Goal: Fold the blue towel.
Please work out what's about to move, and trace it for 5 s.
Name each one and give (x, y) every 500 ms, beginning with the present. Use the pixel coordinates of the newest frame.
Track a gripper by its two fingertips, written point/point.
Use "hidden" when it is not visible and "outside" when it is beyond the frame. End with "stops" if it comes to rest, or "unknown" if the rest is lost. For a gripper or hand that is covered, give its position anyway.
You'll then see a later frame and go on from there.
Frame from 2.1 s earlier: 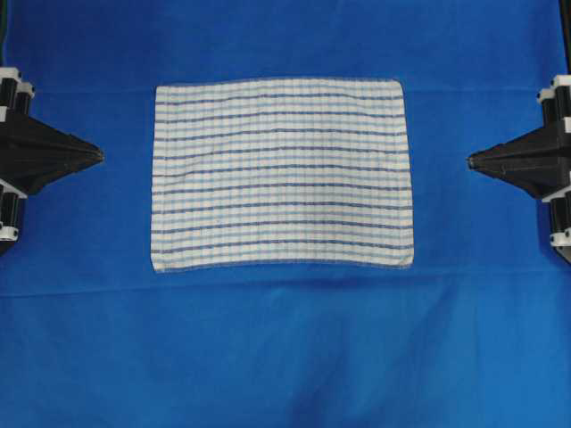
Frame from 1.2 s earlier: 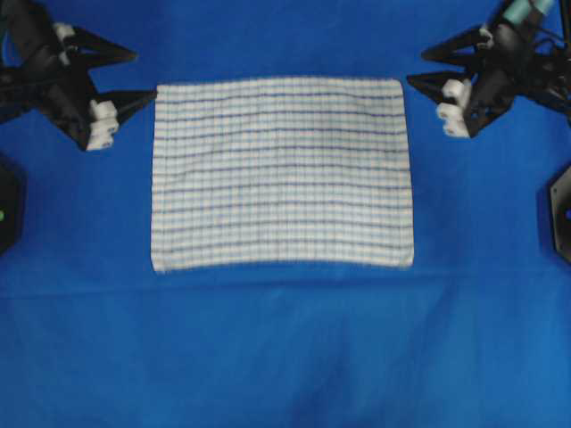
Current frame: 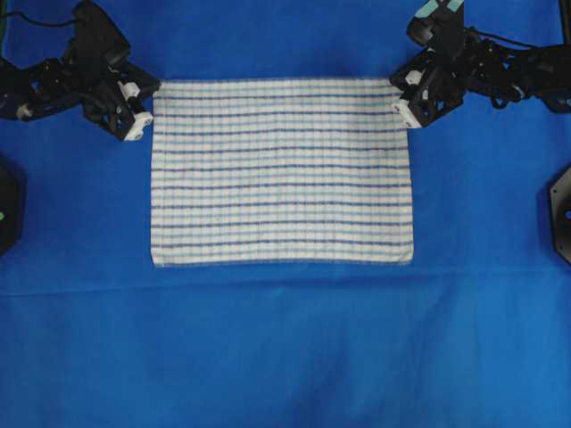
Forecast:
blue-striped white towel: (282, 172) (282, 169) (282, 165) (282, 177) (281, 203) (280, 211) stops
robot's left gripper: (157, 82)/(160, 86) (166, 70)/(168, 74) (165, 61)/(168, 65) (172, 109)/(174, 114) (151, 174)/(151, 179) (144, 212)/(144, 217) (153, 207)/(154, 228) (156, 169)/(160, 211) (165, 149)/(173, 188) (161, 154)/(170, 186) (163, 169)/(164, 174)
robot's right gripper: (390, 86)/(401, 73) (390, 80)/(401, 68) (396, 72)/(407, 59) (388, 120)/(396, 105) (396, 204)/(400, 186) (405, 236)/(408, 218) (401, 243)/(403, 225) (396, 215)/(410, 171) (392, 189)/(411, 148) (388, 192)/(406, 154) (394, 181)/(401, 166)

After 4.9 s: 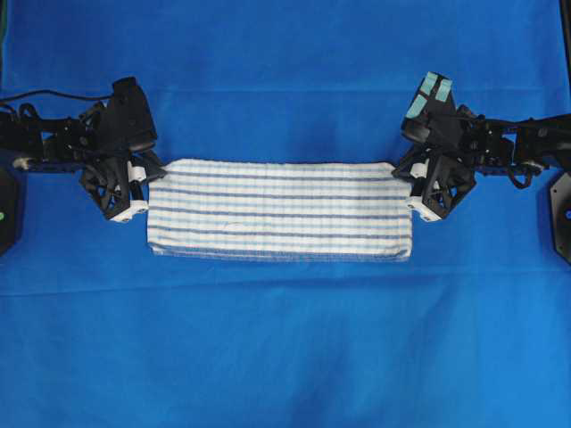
blue-striped white towel: (280, 211) (281, 194) (281, 177) (293, 153) (316, 133) (356, 138) (368, 150) (336, 164) (322, 164) (309, 164) (297, 167)
robot's left gripper: (162, 169)/(164, 174) (162, 160)/(163, 166) (154, 158)/(155, 164) (195, 199)/(195, 205) (284, 248)/(284, 254) (354, 258)/(353, 265) (400, 269)/(400, 276) (326, 282)/(327, 288) (298, 280)/(299, 286) (296, 260)/(297, 303) (242, 228)/(242, 272)
robot's right gripper: (394, 180)/(401, 166) (392, 167)/(399, 151) (404, 156)/(411, 139) (378, 103)/(387, 87) (342, 24)/(353, 9) (337, 3)/outside (369, 16)/(380, 1) (315, 38)/(324, 22) (295, 34)/(304, 18) (288, 46)/(313, 5) (316, 32)/outside

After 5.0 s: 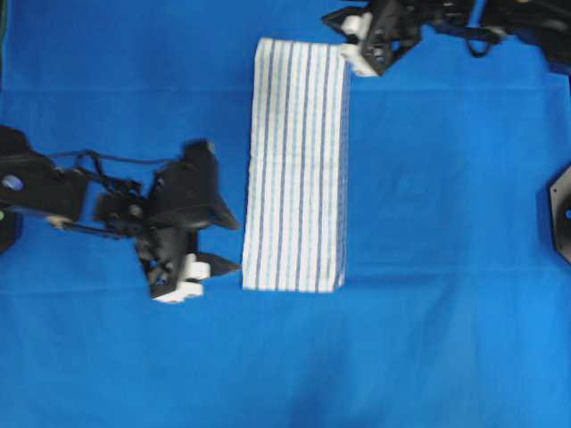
robot's left gripper: (242, 228)/(242, 272) (208, 150)/(209, 197) (186, 114)/(192, 160) (207, 76)/(222, 131) (238, 26)/(266, 71) (254, 31)/(282, 70) (267, 40)/(279, 57) (275, 52)/(278, 57) (269, 27)/(272, 32) (269, 26)/(273, 31) (267, 88)/(269, 94)
robot's right gripper: (316, 32)/outside (370, 99)/(387, 46) (395, 128)/(409, 76) (381, 104)/(403, 51) (348, 62)/(379, 22) (339, 73)/(368, 37) (345, 63)/(356, 49) (343, 65)/(352, 51) (340, 37)/(351, 24) (341, 41)/(351, 28) (341, 96)/(350, 81)

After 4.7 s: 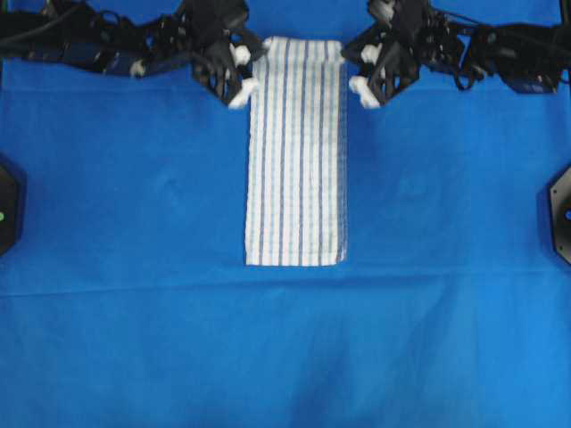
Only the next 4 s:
blue-striped white towel: (297, 153) (297, 175) (296, 194) (295, 202) stops
robot's left gripper: (268, 46)/(271, 52) (262, 125)/(264, 131) (264, 198)/(265, 204) (257, 237)/(257, 244) (255, 239)/(255, 246) (246, 215)/(246, 267) (208, 191)/(201, 251) (109, 148)/(99, 217) (73, 147)/(66, 209)
robot's right gripper: (340, 61)/(350, 47) (341, 139)/(348, 124) (336, 217)/(341, 199) (342, 251)/(345, 232) (340, 255)/(343, 237) (331, 275)/(337, 229) (370, 254)/(367, 196) (458, 203)/(455, 138) (482, 199)/(484, 142)

